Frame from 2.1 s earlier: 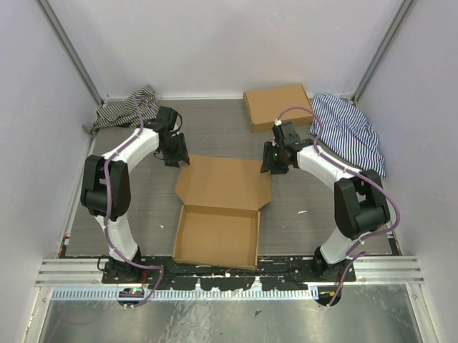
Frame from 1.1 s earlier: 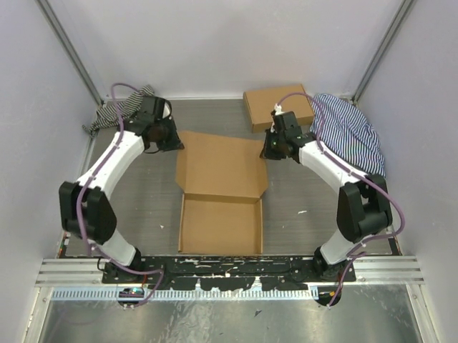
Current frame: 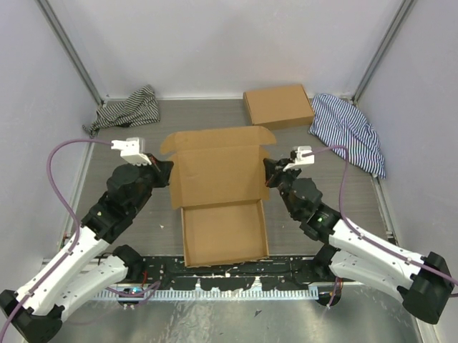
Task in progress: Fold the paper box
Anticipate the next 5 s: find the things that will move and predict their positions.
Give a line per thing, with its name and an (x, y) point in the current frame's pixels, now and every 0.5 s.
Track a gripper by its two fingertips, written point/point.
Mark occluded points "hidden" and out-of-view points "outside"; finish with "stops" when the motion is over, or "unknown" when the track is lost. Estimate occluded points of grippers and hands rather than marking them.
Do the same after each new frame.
brown cardboard box with hinged lid: (220, 194) (218, 182) (218, 182) (218, 184) (218, 185) (218, 185) (219, 186) (225, 185) (225, 177) stops
robot's left gripper: (171, 161)/(171, 161) (172, 150)/(172, 150) (171, 156)/(171, 156) (170, 161)/(170, 161) (169, 164)/(169, 164) (170, 166)/(170, 166) (170, 166)/(170, 166) (166, 164)/(174, 166) (161, 154)/(170, 155) (171, 154)/(180, 155) (165, 155)/(177, 158)
robot's right gripper: (266, 158)/(267, 158) (264, 155)/(265, 155) (265, 150)/(287, 148) (271, 165)/(293, 161) (269, 160)/(284, 156) (261, 157)/(275, 153) (261, 155)/(270, 152) (263, 154)/(264, 154) (269, 155)/(269, 155) stops

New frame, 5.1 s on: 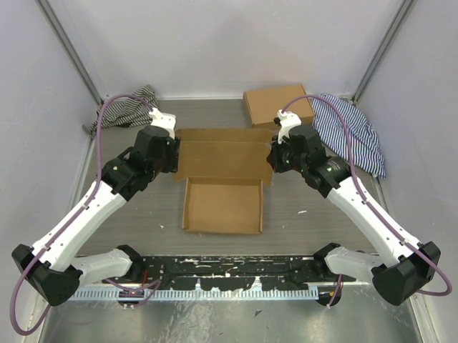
brown cardboard box with hinged lid: (223, 179) (222, 179) (216, 184) (213, 172) (216, 174) (215, 177) (214, 180) (214, 186) (214, 194) (214, 193) (216, 198)
robot's left gripper: (164, 155)/(176, 157) (175, 154)/(178, 155) (175, 161)/(175, 161) (172, 155)/(172, 155) (175, 163)/(175, 163) (179, 172)/(179, 172) (176, 162)/(176, 162) (176, 171)/(176, 171) (170, 194)/(177, 193) (160, 205)/(164, 204) (162, 204)/(172, 202)
robot's right gripper: (268, 159)/(269, 158) (266, 160)/(267, 160) (260, 165)/(261, 165) (253, 147)/(254, 147) (253, 153)/(253, 153) (255, 164)/(256, 164) (254, 162)/(255, 162) (253, 167)/(254, 167) (248, 195)/(264, 192) (243, 219)/(254, 211) (245, 193)/(264, 188)

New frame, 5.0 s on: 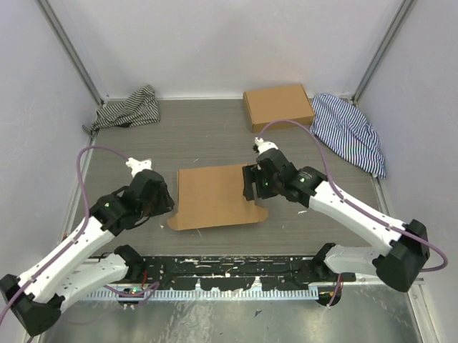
brown cardboard box with hinged lid: (216, 198) (217, 199) (218, 192) (206, 177) (207, 177) (206, 176) stops
robot's left gripper: (162, 204)/(172, 202) (168, 201)/(181, 198) (177, 194)/(188, 192) (170, 181)/(180, 179) (161, 173)/(179, 170) (165, 201)/(181, 198) (164, 202)/(181, 200) (165, 201)/(181, 199) (170, 200)/(186, 198) (169, 203)/(185, 201) (169, 204)/(185, 202)
robot's right gripper: (245, 192)/(265, 188) (245, 195)/(262, 193) (240, 192)/(255, 190) (226, 172)/(240, 170) (229, 166)/(251, 163) (234, 196)/(255, 190) (232, 200)/(253, 193) (231, 201)/(252, 193) (226, 200)/(247, 192) (224, 205)/(243, 197) (223, 205)/(243, 196)

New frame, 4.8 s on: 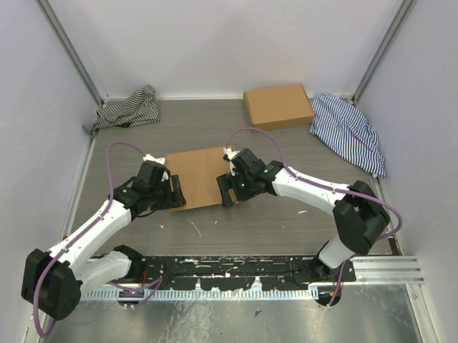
robot's left gripper: (169, 204)/(185, 202) (170, 205)/(186, 203) (171, 205)/(186, 203) (170, 205)/(185, 203) (169, 205)/(183, 203) (169, 205)/(182, 203) (169, 206)/(182, 205) (168, 191)/(175, 189) (198, 154)/(200, 154) (199, 139)/(201, 139) (202, 153)/(202, 153)
robot's right gripper: (223, 205)/(243, 197) (224, 204)/(244, 195) (226, 205)/(245, 196) (226, 206)/(245, 196) (227, 204)/(246, 195) (229, 203)/(247, 194) (230, 204)/(248, 196) (240, 197)/(241, 197) (235, 206)/(235, 206) (234, 210)/(234, 210) (228, 205)/(228, 205)

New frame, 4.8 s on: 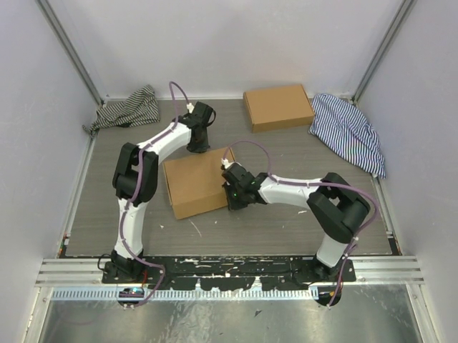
brown cardboard box with hinged lid: (201, 183) (199, 179) (202, 180) (212, 189) (210, 192) (204, 197) (201, 198) (199, 200) (197, 198) stops
robot's left gripper: (202, 152)/(202, 152) (202, 152)/(202, 152) (202, 149)/(202, 149) (207, 162)/(207, 162) (207, 164)/(207, 164) (209, 165)/(209, 165) (207, 167)/(207, 167) (206, 169)/(206, 169) (213, 161)/(213, 161) (219, 167)/(219, 167) (211, 171)/(211, 171)
robot's right gripper: (231, 208)/(231, 208) (225, 200)/(225, 200) (221, 197)/(221, 197) (243, 198)/(243, 198) (265, 198)/(265, 198) (248, 190)/(248, 190) (251, 207)/(251, 207) (241, 218)/(241, 218) (236, 207)/(236, 207) (209, 221)/(209, 221) (190, 227)/(190, 227)

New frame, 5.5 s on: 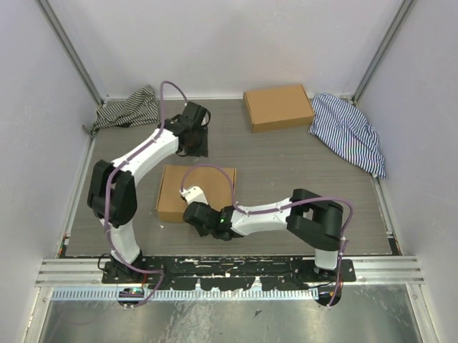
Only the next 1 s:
robot's left gripper: (200, 155)/(206, 155) (164, 157)/(189, 156) (138, 183)/(164, 182)
robot's right gripper: (200, 223)/(200, 223) (207, 211)/(230, 197) (227, 206)/(252, 195)

